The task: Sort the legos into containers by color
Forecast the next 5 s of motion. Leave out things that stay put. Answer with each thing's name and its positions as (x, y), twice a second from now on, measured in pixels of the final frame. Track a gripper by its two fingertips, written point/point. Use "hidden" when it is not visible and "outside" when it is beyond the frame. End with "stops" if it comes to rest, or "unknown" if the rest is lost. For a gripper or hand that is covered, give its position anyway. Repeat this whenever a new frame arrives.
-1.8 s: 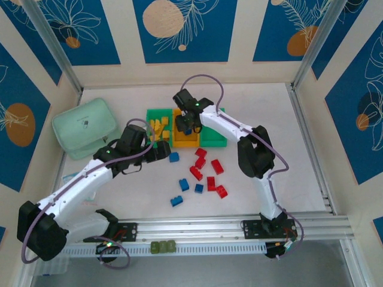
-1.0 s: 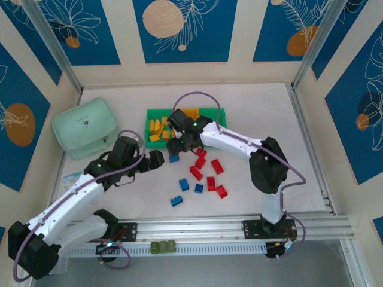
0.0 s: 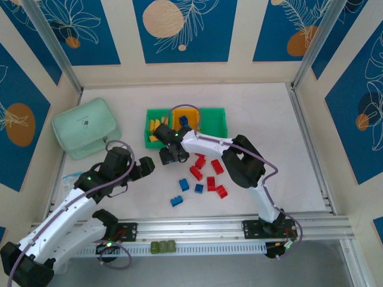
blue lego brick: hidden (174, 158) hidden (187, 131) (187, 136) stops
blue lego brick: (184, 185) (184, 185) (184, 185) (184, 185) (184, 185) (184, 185) (184, 185) (184, 185) (184, 181) (184, 163) (186, 130)
robot's left gripper: (131, 172)/(150, 164) (131, 173)/(150, 164) (134, 171)/(153, 163) (142, 163)/(161, 156) (143, 159)/(162, 152) (140, 165)/(159, 158) (139, 171)/(158, 166) (137, 176)/(156, 171) (138, 176)/(156, 171) (139, 169)/(158, 165) (143, 161)/(161, 158)
robot's right gripper: (168, 160)/(181, 155) (171, 157)/(179, 154) (173, 150)/(181, 147) (184, 130)/(193, 128) (181, 129)/(194, 125) (182, 145)/(197, 141) (180, 174)/(194, 169) (180, 184)/(192, 179) (182, 184)/(189, 182) (182, 157)/(188, 155) (181, 125)/(188, 124)

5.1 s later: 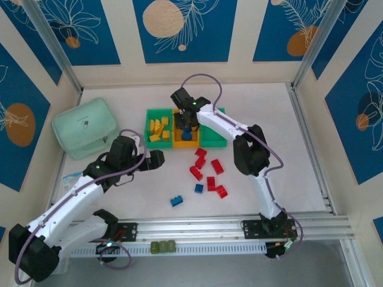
small square blue lego brick: (199, 188) (199, 188) (199, 188) (199, 188) (199, 188) hidden hidden hidden hidden (192, 132) (193, 132)
robot's left gripper: (142, 160)/(161, 156) (142, 159)/(161, 155) (141, 163)/(159, 159) (144, 173)/(162, 170) (143, 175)/(161, 171) (143, 176)/(161, 172) (142, 176)/(160, 172) (142, 170)/(161, 167) (143, 161)/(162, 157) (141, 160)/(161, 156) (134, 168)/(153, 164)
robot's right gripper: (181, 124)/(189, 123) (179, 126)/(191, 123) (193, 158)/(206, 153) (192, 178)/(205, 172) (194, 188)/(206, 182) (194, 192)/(204, 187) (196, 190)/(204, 187) (193, 159)/(202, 156) (184, 126)/(196, 123) (183, 131)/(197, 127) (178, 161)/(193, 153)

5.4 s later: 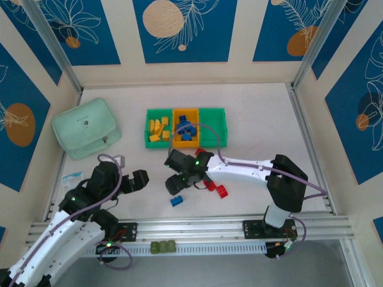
blue lego brick: (177, 201) (177, 201) hidden hidden hidden hidden hidden (186, 132) stops
robot's left gripper: (127, 180)/(146, 175) (123, 187)/(142, 179) (123, 187)/(142, 179) (126, 185)/(144, 177) (134, 174)/(153, 168) (139, 164)/(158, 159) (140, 165)/(159, 160) (147, 170)/(165, 167) (153, 172)/(171, 169) (157, 172)/(174, 169) (157, 173)/(174, 170)
robot's right gripper: (174, 187)/(189, 177) (171, 201)/(186, 191) (173, 202)/(182, 196) (173, 185)/(183, 180) (175, 140)/(184, 137) (179, 123)/(192, 119) (189, 131)/(205, 127) (208, 157)/(224, 154) (214, 171)/(229, 169) (214, 169)/(226, 168) (217, 168)/(224, 167)

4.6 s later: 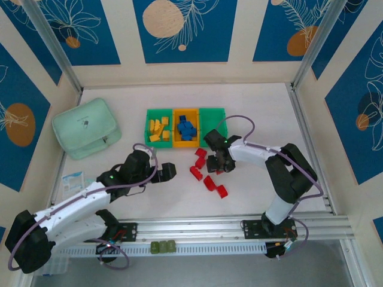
red lego brick: (217, 167) hidden hidden hidden (213, 130) (213, 130) (213, 130) (213, 130) (213, 130) hidden hidden
robot's left gripper: (157, 172)/(174, 169) (157, 173)/(174, 170) (160, 167)/(178, 165) (164, 160)/(182, 158) (164, 159)/(182, 157) (158, 162)/(176, 159) (149, 170)/(167, 167) (149, 170)/(167, 167) (149, 171)/(167, 167) (149, 171)/(168, 168) (155, 163)/(175, 160)
robot's right gripper: (214, 169)/(225, 167) (217, 168)/(223, 167) (213, 151)/(219, 149) (210, 126)/(217, 125) (208, 123)/(219, 122) (206, 141)/(218, 139) (196, 157)/(210, 156) (196, 160)/(208, 161) (201, 164)/(208, 165) (205, 159)/(212, 159) (210, 133)/(216, 133)

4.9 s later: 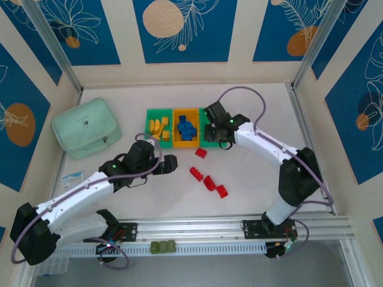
red lego brick: hidden (211, 126) (212, 135) hidden (212, 135) (212, 135) (212, 135) hidden hidden (212, 135) hidden
long red lego brick: (196, 174) (196, 174) (196, 174) (196, 174) (196, 174) (196, 174) (195, 175) (201, 158) (206, 145) (210, 133) hidden
robot's left gripper: (155, 164)/(174, 161) (157, 159)/(176, 157) (155, 158)/(174, 155) (150, 159)/(169, 156) (141, 172)/(159, 168) (139, 174)/(158, 170) (139, 175)/(158, 171) (141, 172)/(160, 168) (151, 161)/(170, 158) (154, 156)/(173, 153) (154, 154)/(172, 151)
robot's right gripper: (210, 136)/(217, 136) (206, 125)/(213, 125) (206, 124)/(218, 124) (202, 139)/(217, 137) (190, 165)/(206, 161) (189, 175)/(200, 170) (194, 174)/(198, 172) (198, 160)/(202, 159) (210, 124)/(215, 124) (210, 122)/(217, 121) (209, 123)/(220, 123)

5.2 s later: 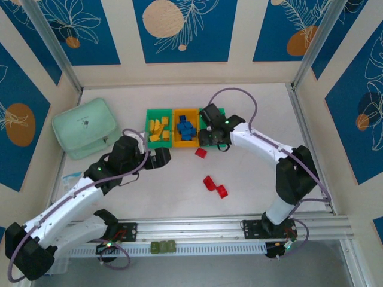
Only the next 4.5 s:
red lego brick: (201, 153) hidden hidden hidden hidden hidden hidden hidden hidden (205, 123)
robot's left gripper: (151, 156)/(168, 153) (143, 166)/(161, 162) (141, 168)/(159, 163) (141, 168)/(159, 163) (141, 168)/(159, 163) (144, 166)/(163, 161) (154, 155)/(172, 151) (156, 153)/(174, 149) (156, 152)/(174, 148) (152, 162)/(170, 158)
robot's right gripper: (204, 140)/(216, 138) (197, 163)/(210, 159) (200, 157)/(213, 152) (197, 156)/(205, 152) (197, 156)/(202, 154) (202, 153)/(208, 151) (214, 124)/(220, 123) (208, 121)/(217, 120) (206, 124)/(219, 121) (207, 157)/(223, 153)

